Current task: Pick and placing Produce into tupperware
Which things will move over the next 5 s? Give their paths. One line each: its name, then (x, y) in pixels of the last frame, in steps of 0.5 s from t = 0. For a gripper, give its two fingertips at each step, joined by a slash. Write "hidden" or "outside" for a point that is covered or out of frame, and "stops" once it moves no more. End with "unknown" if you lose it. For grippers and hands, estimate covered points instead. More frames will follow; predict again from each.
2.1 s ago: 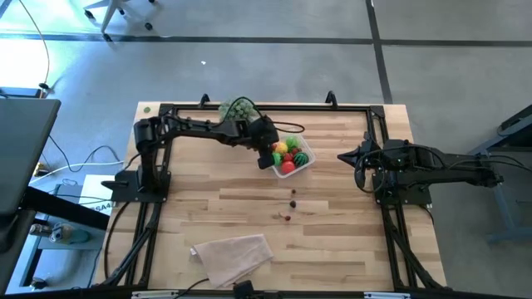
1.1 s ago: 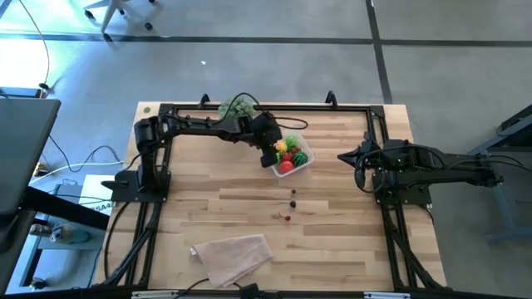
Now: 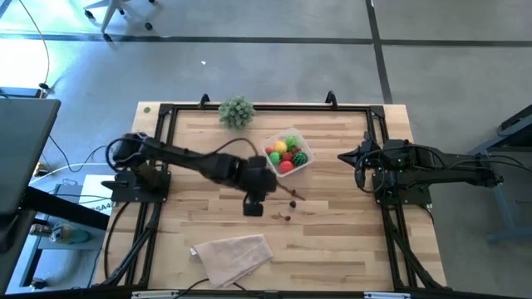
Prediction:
robot's left gripper: (269, 185)/(268, 191) (272, 207)/(271, 213) (281, 209)/(278, 221) (288, 214)/(285, 226) (289, 213)/(286, 225) (289, 213)/(286, 224) (290, 213)/(287, 224) (290, 215)/(287, 226) (290, 213)/(288, 225) (290, 213)/(288, 224) (290, 219)/(288, 225)

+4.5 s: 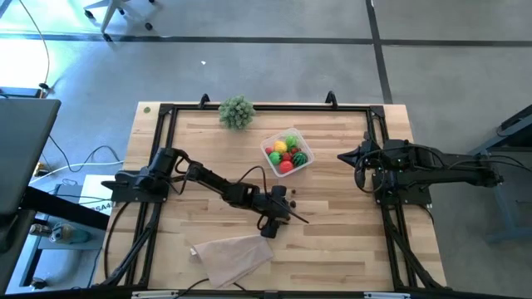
robot's left gripper: (290, 213)/(288, 224) (290, 219)/(288, 225) (289, 220)/(288, 224) (291, 220)/(290, 224) (295, 218)/(294, 222) (293, 169)/(292, 173) (292, 143)/(292, 146) (292, 142)/(292, 146) (290, 144)/(290, 147) (290, 145)/(290, 151) (291, 141)/(291, 149)

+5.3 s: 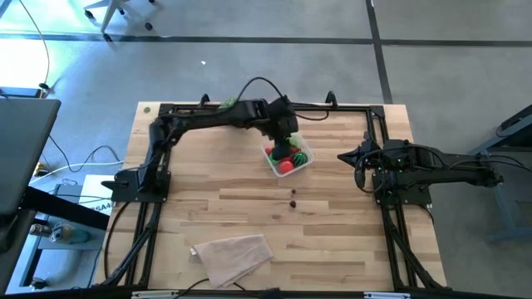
robot's left gripper: (291, 139)/(291, 147) (289, 191)/(285, 200) (279, 197)/(279, 205) (287, 203)/(286, 211) (293, 200)/(291, 212) (296, 200)/(294, 213) (296, 199)/(294, 212) (296, 202)/(294, 215) stops

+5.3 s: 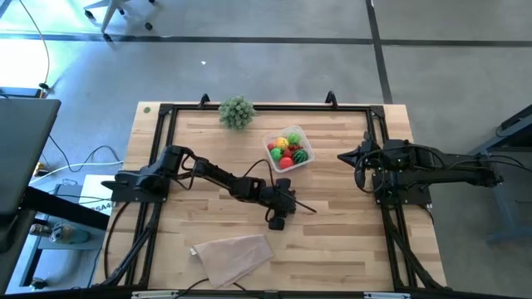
robot's left gripper: (295, 206)/(295, 211) (299, 206)/(298, 212) (300, 171)/(299, 177) (290, 133)/(291, 135) (285, 135)/(286, 136) (286, 149)/(286, 149) (281, 193)/(281, 193) (281, 190)/(281, 190) (290, 191)/(290, 198) (294, 190)/(294, 200) (293, 186)/(293, 197)

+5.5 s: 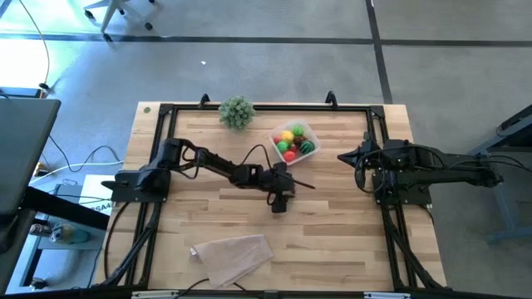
small dark berry: (293, 192) hidden hidden hidden hidden hidden hidden hidden hidden hidden (292, 143)
robot's left gripper: (295, 187)/(295, 197) (295, 187)/(295, 197) (294, 190)/(294, 196) (294, 193)/(294, 196) (294, 198)/(294, 201) (300, 181)/(300, 184) (297, 125)/(298, 128) (293, 133)/(294, 136) (289, 134)/(290, 136) stops

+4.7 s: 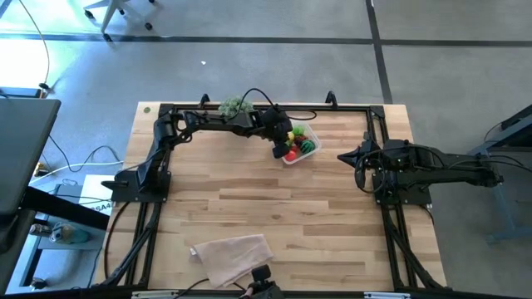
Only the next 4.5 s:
robot's left gripper: (288, 135)/(288, 139) (287, 133)/(289, 140) (291, 131)/(294, 138) (259, 136)/(260, 139) (245, 163)/(245, 164) (215, 145)/(215, 146) (188, 143)/(188, 144) (185, 149)/(185, 150) (205, 157)/(205, 158) (209, 162)/(209, 163)

